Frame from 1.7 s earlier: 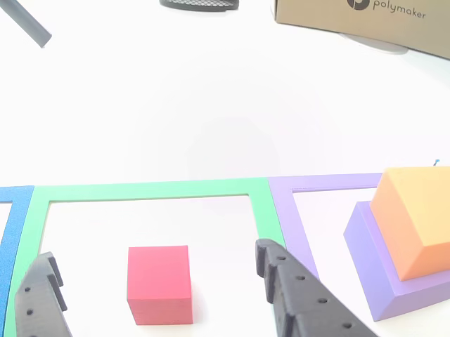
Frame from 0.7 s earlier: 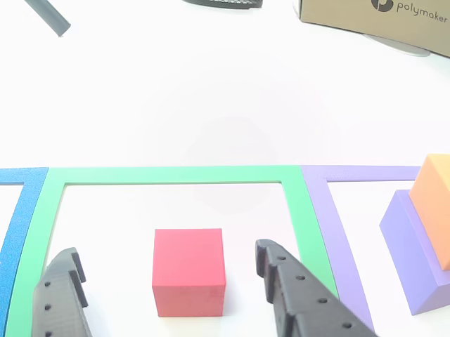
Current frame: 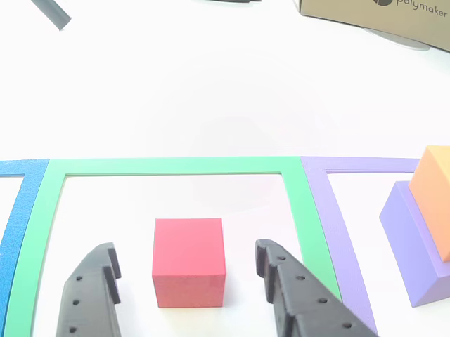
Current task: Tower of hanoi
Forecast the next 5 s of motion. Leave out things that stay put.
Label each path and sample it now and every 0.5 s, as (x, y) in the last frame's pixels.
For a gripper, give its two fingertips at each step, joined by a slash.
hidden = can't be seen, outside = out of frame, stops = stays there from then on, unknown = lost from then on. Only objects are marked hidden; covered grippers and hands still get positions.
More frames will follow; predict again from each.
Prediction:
small red cube: (189, 262) (204, 259) (219, 256) (221, 256) (221, 256) (221, 256) (221, 256) (221, 256) (221, 256) (221, 256) (215, 273)
orange block: (447, 203) (448, 201) (449, 198) (442, 265) (422, 294) (428, 298) (439, 301) hidden hidden hidden hidden
grey robot gripper: (110, 244)/(262, 242) (142, 243)/(262, 242) (174, 242)/(262, 242) (181, 242)/(262, 242) (181, 242)/(262, 242) (181, 242)/(262, 242) (181, 242)/(262, 242) (181, 242)/(262, 242) (181, 242)/(262, 242) (181, 242)/(262, 242) (165, 243)/(262, 242)

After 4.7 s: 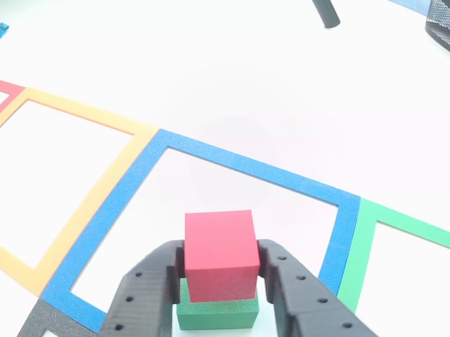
small red cube: (221, 256) (211, 284) (201, 313) (168, 293) (99, 202) (44, 218) (4, 253) hidden hidden hidden hidden
orange block: hidden hidden hidden hidden (387, 178) (297, 163) (197, 159) (143, 219) (89, 279) (107, 279) (125, 278)
grey robot gripper: (181, 242)/(262, 242) (154, 243)/(262, 242) (127, 243)/(262, 242) (137, 244)/(262, 242) (202, 244)/(262, 242) (189, 243)/(262, 242) (150, 244)/(262, 242) (82, 254)/(262, 242) (14, 265)/(262, 242) stops

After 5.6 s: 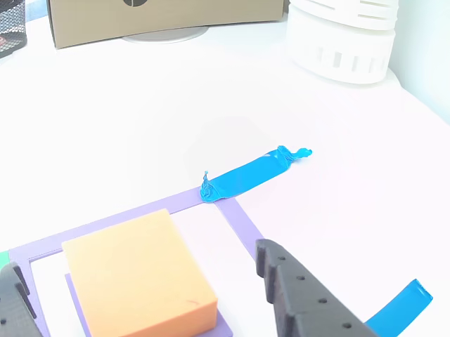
small red cube: hidden hidden hidden hidden hidden hidden hidden hidden hidden (74, 258) (4, 247)
orange block: (139, 281) (164, 275) (174, 266) (183, 261) (189, 256) (194, 249) stops
grey robot gripper: (14, 265)/(262, 242) (14, 265)/(262, 242) (21, 262)/(262, 242) (56, 253)/(262, 242) (107, 245)/(262, 242) (123, 243)/(262, 242) stops

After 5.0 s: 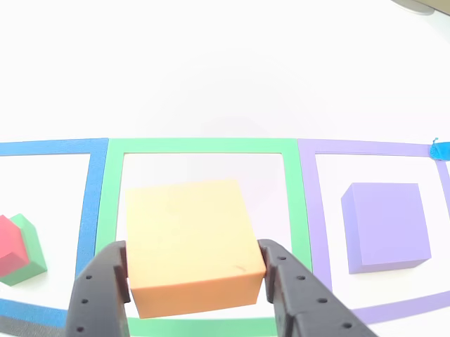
small red cube: (4, 247) hidden hidden hidden hidden hidden (7, 256) (133, 194) (150, 171) (153, 170) (145, 225)
orange block: (194, 249) (194, 249) (194, 249) (194, 250) (188, 257) (188, 326) (217, 265) (272, 217) (293, 202) (323, 213) (355, 279)
grey robot gripper: (123, 243)/(262, 242) (123, 243)/(262, 242) (123, 243)/(262, 242) (123, 243)/(262, 242) (91, 246)/(262, 242) (95, 246)/(262, 242) (203, 243)/(262, 242) (214, 244)/(262, 242) (190, 243)/(262, 242) (134, 242)/(262, 242) (58, 252)/(262, 242)

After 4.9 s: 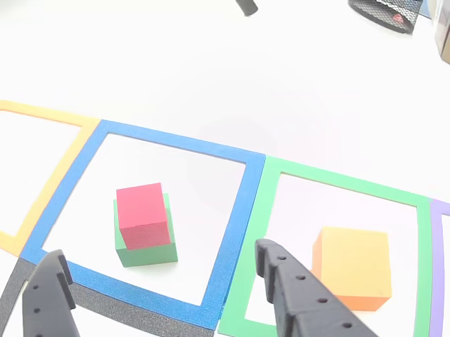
small red cube: (143, 216) (153, 264) (146, 253) (169, 277) (195, 260) (204, 264) (215, 267) (223, 270) stops
orange block: (352, 269) (371, 317) (392, 314) (425, 330) (439, 325) (443, 327) (445, 329) (446, 332) (446, 334) hidden (233, 251)
grey robot gripper: (59, 251)/(262, 242) (54, 253)/(262, 242) (54, 253)/(262, 242) (54, 253)/(262, 242) (54, 253)/(262, 242) (92, 247)/(262, 242) (141, 243)/(262, 242) (181, 242)/(262, 242) stops

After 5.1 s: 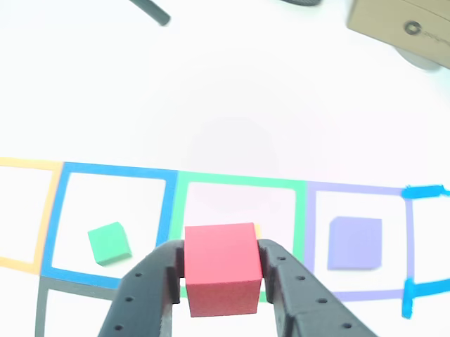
small red cube: (223, 270) (223, 270) (223, 270) (223, 270) (223, 269) (223, 269) (223, 269) (224, 307) (252, 252) (308, 200) (375, 183)
orange block: (233, 251) (108, 204) (19, 296) (1, 334) (0, 336) (0, 335) (0, 334) (4, 336) (65, 286) (161, 224) (259, 169)
grey robot gripper: (181, 242)/(262, 242) (181, 242)/(262, 242) (181, 242)/(262, 242) (181, 242)/(262, 242) (181, 242)/(262, 242) (181, 242)/(262, 242) (181, 242)/(262, 242) (152, 242)/(262, 242) (187, 244)/(262, 242) (214, 244)/(262, 242) (214, 244)/(262, 242)

